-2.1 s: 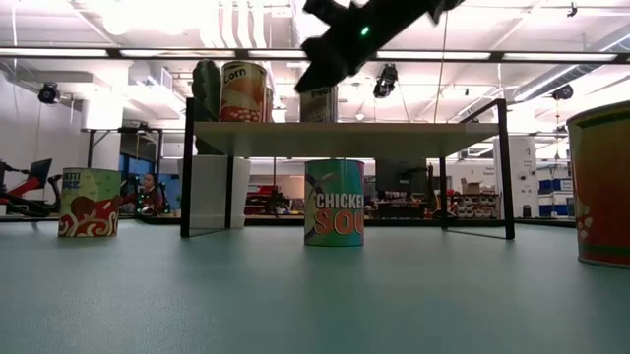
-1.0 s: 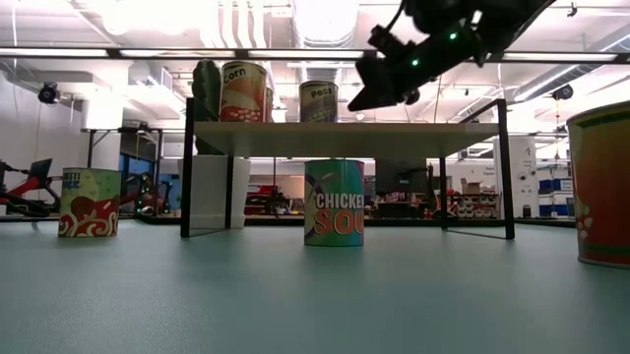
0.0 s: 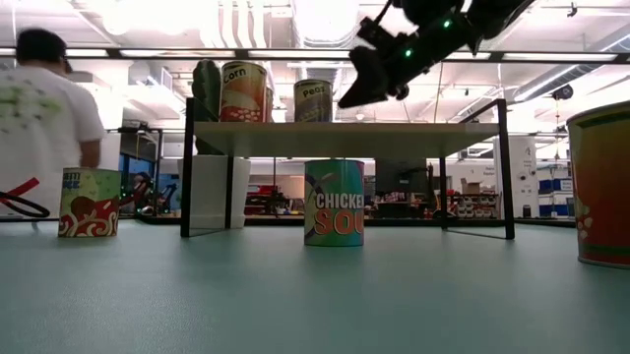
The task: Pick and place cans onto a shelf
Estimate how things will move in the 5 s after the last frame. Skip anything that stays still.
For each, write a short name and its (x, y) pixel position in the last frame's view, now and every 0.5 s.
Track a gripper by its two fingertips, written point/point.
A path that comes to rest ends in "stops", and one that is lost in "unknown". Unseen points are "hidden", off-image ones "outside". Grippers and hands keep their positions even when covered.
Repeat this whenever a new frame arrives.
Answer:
robot's right gripper: (341, 107)/(341, 107) (332, 52)/(332, 52) (305, 88)/(305, 88) (310, 95)/(310, 95) (309, 74)/(309, 74) (303, 87)/(303, 87) (315, 97)/(315, 97) (320, 99)/(320, 99) (324, 102)/(324, 102) (325, 79)/(325, 79) (345, 43)/(345, 43)

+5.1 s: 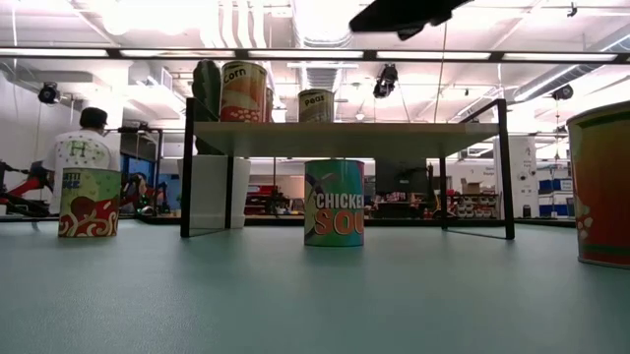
robot's right gripper: (352, 29)/(352, 29) outside outside outside (393, 1)/(393, 1) outside outside (601, 17)/(551, 55) (619, 57)/(567, 83) (573, 51)/(541, 76) (590, 48)/(545, 81)

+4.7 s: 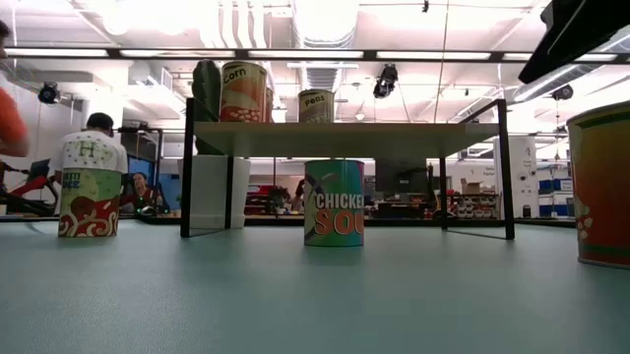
robot's right gripper: (562, 50)/(529, 75) (597, 40)/(549, 76) (603, 51)/(557, 85) outside/(591, 91) outside/(587, 73) outside/(581, 71) outside/(578, 60) outside outside/(626, 94) outside/(628, 113) outside

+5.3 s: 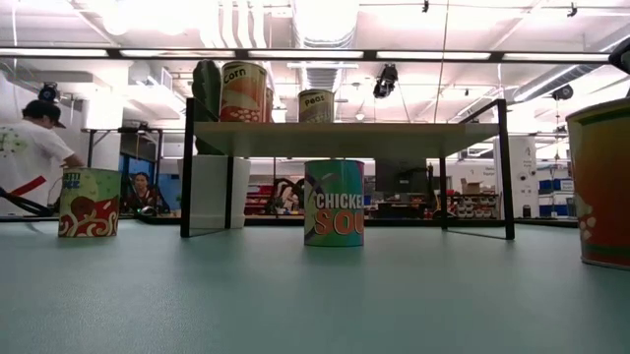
orange corn can: (615, 183) (523, 81) (388, 36) (330, 42) (318, 62) (305, 82) (300, 90) stops
robot's right gripper: outside (573, 4)/(538, 48) outside/(388, 16) (315, 38)/(321, 57) (302, 66)/(311, 76) (301, 75)/(311, 84) (298, 85)/(308, 93) (296, 74)/(308, 84) (293, 31)/(304, 43) (317, 76)/(321, 78) (320, 100)/(320, 100)

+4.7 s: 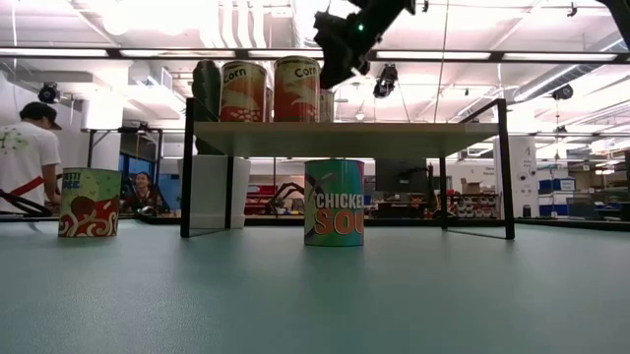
peas can: (316, 111) (320, 111) (341, 109) (368, 106) stops
robot's left gripper: outside outside outside outside outside outside outside (199, 38)/(195, 23) (117, 39)/(108, 22) (156, 42)/(139, 29) (259, 25)/(258, 24)
robot's right gripper: (318, 93)/(319, 93) (324, 104)/(324, 104) (344, 105)/(344, 105) (369, 85)/(370, 85) (367, 13)/(367, 14) outside (405, 7)/(405, 7) outside outside outside outside

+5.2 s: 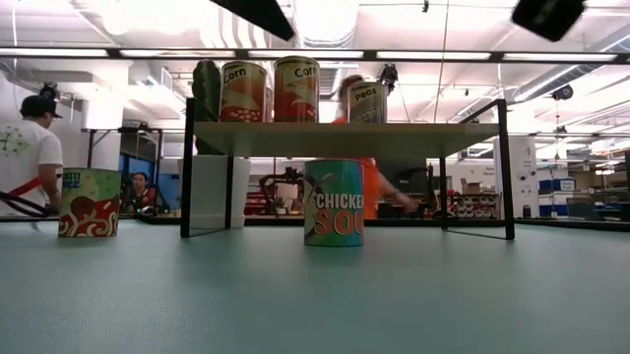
robot's left gripper: (288, 37)/(288, 39) (312, 83)/(314, 85) (310, 84)/(310, 84) (310, 86)/(310, 86) (328, 21)/(328, 21) outside outside outside outside stops

